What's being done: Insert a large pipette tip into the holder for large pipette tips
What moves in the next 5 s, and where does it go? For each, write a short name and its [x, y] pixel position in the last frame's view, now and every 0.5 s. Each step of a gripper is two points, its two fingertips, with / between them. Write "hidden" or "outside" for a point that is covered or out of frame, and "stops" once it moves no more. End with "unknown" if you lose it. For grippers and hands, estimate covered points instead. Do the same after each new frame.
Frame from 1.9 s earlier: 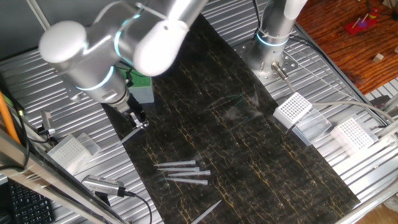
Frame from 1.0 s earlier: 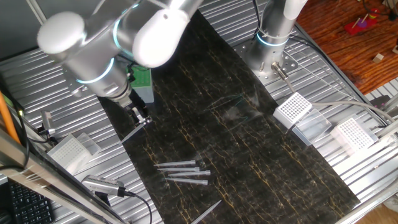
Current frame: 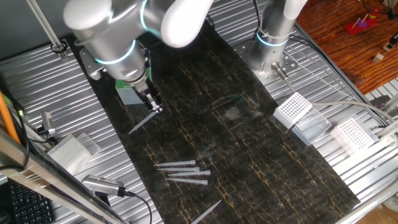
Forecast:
large translucent pipette tip: [145, 121] [143, 112] [142, 104] [141, 95] [144, 84] [147, 73] [146, 69] [146, 66] [146, 64] stops
gripper: [159, 109]/[158, 107] [157, 104]/[155, 101] [154, 88]/[153, 86] [151, 81]/[150, 80] [153, 72]/[151, 70] [155, 61]/[154, 59] [155, 55]/[154, 53] [154, 52]/[153, 51] [154, 50]/[152, 48] stops

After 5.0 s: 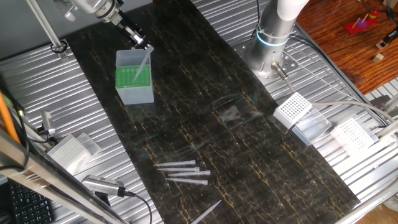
large translucent pipette tip: [144, 63] [143, 63] [142, 63] [137, 66] [134, 70] [131, 73] [132, 81] [134, 86] stops
gripper: [151, 49]/[150, 47] [150, 50]/[148, 48] [147, 50]/[146, 49] [138, 55]/[137, 54] [132, 61]/[131, 60] [124, 68]/[123, 67] [125, 69]/[123, 68] [126, 72]/[117, 64] [128, 73]/[116, 62] [128, 73]/[115, 62] [127, 82]/[116, 68]

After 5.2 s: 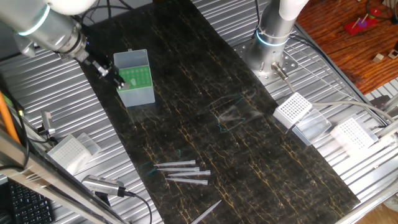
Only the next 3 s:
gripper: [127, 86]/[116, 72] [130, 92]/[120, 76] [135, 109]/[126, 91] [145, 120]/[139, 107] [143, 117]/[141, 111] [142, 113]/[142, 113] [142, 113]/[142, 113]

